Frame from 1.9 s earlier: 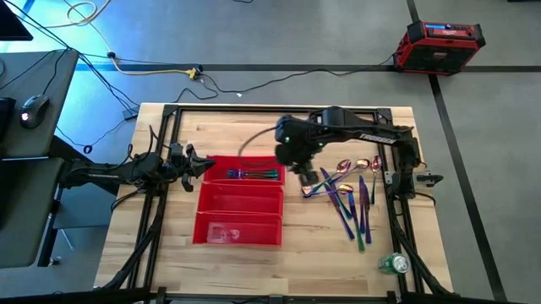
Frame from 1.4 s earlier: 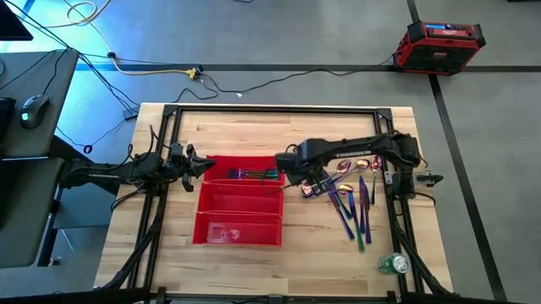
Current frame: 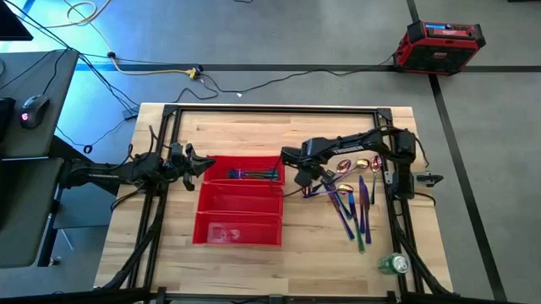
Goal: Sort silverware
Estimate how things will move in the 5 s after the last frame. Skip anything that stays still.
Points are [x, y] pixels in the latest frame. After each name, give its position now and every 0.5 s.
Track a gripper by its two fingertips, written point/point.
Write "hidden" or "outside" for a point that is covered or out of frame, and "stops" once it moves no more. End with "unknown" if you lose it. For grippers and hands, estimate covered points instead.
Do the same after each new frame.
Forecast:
iridescent spoon with green handle: [323, 182] [316, 170] [286, 182] [256, 193] [252, 200] [251, 203] stops
robot's right gripper: [310, 173]/[306, 171] [316, 170]/[316, 170] [298, 159]/[298, 159] [255, 192]/[255, 192] [252, 202]/[252, 202] [248, 203]/[249, 198] [264, 192]/[263, 184] [312, 179]/[314, 173] [359, 177]/[365, 176] [368, 174]/[374, 173] [380, 178]/[380, 178]

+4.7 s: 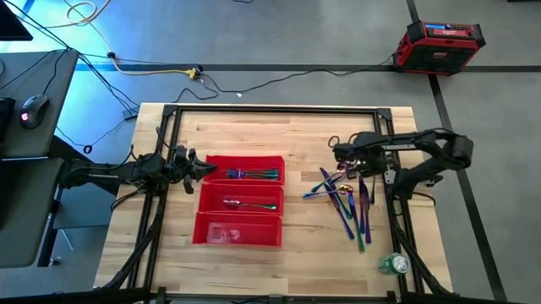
iridescent spoon with green handle: [374, 179] [368, 177] [360, 174] [355, 171] [352, 166] [325, 158] [253, 196] [254, 202] [251, 206] stops
iridescent spoon with gold bowl: [347, 173] [345, 172] [336, 170] [332, 169] stops
robot's left gripper: [217, 168]/[217, 168] [217, 169]/[217, 169] [217, 168]/[217, 168] [218, 169]/[218, 169] [218, 169]/[218, 169] [218, 168]/[218, 168] [218, 168]/[218, 168] [218, 171]/[218, 171] [218, 171]/[218, 171] [218, 173]/[218, 173] [218, 179]/[218, 179]
robot's right gripper: [372, 175]/[376, 174] [376, 179]/[376, 178] [357, 168]/[357, 168] [352, 166]/[357, 163] [353, 168]/[354, 168] [316, 154]/[316, 153] [248, 188]/[248, 188] [250, 197]/[250, 197] [245, 198]/[246, 193] [270, 205]/[271, 199] [322, 191]/[325, 187]

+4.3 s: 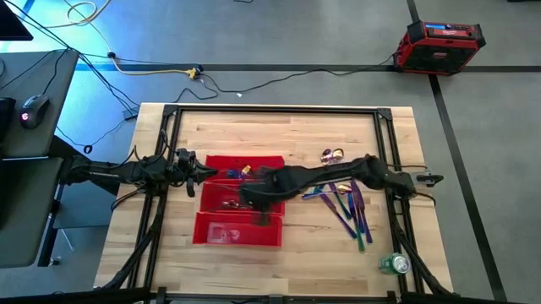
iridescent spoon with gold bowl: [331, 169] [331, 169] [331, 169] [331, 169] [334, 168] [317, 173] [269, 188] [245, 198] stops
iridescent blue knife: [336, 193] [336, 193] [336, 193] [336, 193] [342, 193] [347, 192] stops
robot's right gripper: [255, 202]/[256, 196] [299, 204]/[302, 199] [332, 175]/[336, 174] [328, 168]/[335, 167] [332, 164]/[332, 164] [316, 156]/[316, 156] [254, 185]/[254, 185] [241, 200]/[241, 200] [240, 205]/[241, 197] [303, 184]/[308, 178] [321, 177]/[328, 174]

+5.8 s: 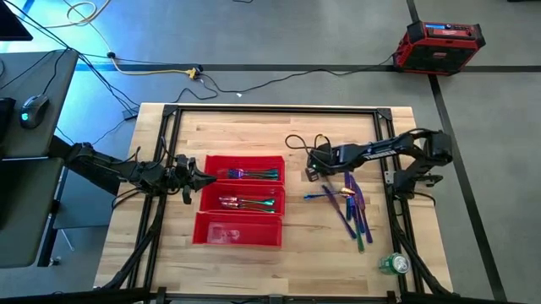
iridescent spoon with teal handle: [322, 171] [295, 169] [252, 185] [247, 198] stops
iridescent spoon with blue-green handle: [329, 193] [309, 208] [312, 215] stops
robot's right gripper: [322, 170]/[323, 169] [293, 166]/[293, 166] [248, 188]/[248, 188] [242, 195]/[242, 195] [247, 199]/[247, 191] [300, 221]/[297, 213] [321, 214]/[315, 211] [316, 215]/[312, 215] [314, 216]/[311, 216] [316, 218]/[313, 218] [321, 214]/[317, 214]

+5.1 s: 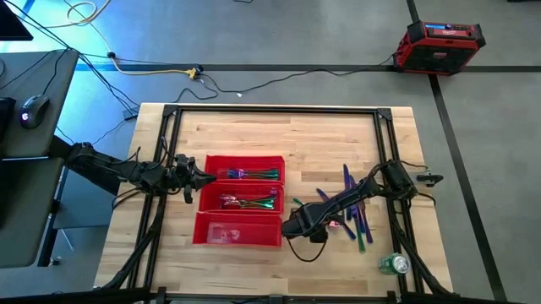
iridescent spoon with blue-green handle: [316, 214] [320, 210] [321, 208] [323, 207] [321, 204] [303, 195] [284, 187] [258, 190] [252, 198] stops
purple knife with blue handle: [336, 214] [336, 214] [336, 214] [336, 214] [338, 213] [344, 212] [350, 211] stops
robot's right gripper: [321, 214]/[317, 214] [321, 213]/[318, 212] [326, 209]/[323, 208] [325, 210]/[318, 210] [322, 210]/[322, 210] [322, 206]/[322, 206] [279, 188]/[279, 188] [245, 192]/[245, 192] [243, 193]/[244, 192] [244, 191]/[244, 183] [294, 203]/[294, 195]

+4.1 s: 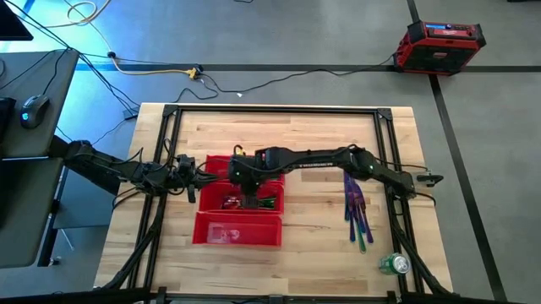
purple knife with blue handle: [352, 211] [352, 211] [352, 211] [352, 211] [351, 211] [351, 210] [352, 207] [350, 200] [348, 198] [345, 197] [343, 198]
iridescent blue knife: [347, 192] [347, 192] [347, 192] [347, 192] [345, 191] [341, 190] [337, 188] [335, 188] [334, 188] [331, 189] [328, 191]
iridescent purple knife: [357, 203] [357, 203] [357, 203] [357, 203] [356, 203] [355, 202] [352, 200] [350, 199] stops
iridescent knife with green handle: [357, 222] [357, 222] [357, 222] [357, 222] [357, 222] [361, 219] [363, 213] [356, 209] [353, 207] stops
robot's left gripper: [218, 177]/[218, 177] [218, 179]/[218, 179] [218, 181]/[218, 181] [218, 185]/[218, 185] [218, 180]/[218, 180] [252, 186]/[252, 186] stops
robot's right gripper: [242, 193]/[242, 189] [255, 194]/[254, 186] [302, 204]/[302, 196] [338, 202]/[343, 197] [349, 199]/[356, 194] [346, 197]/[352, 194] [345, 193]/[345, 193] [336, 182]/[336, 182] [334, 183]/[334, 183] [329, 187]/[330, 187] [327, 189]/[327, 189]

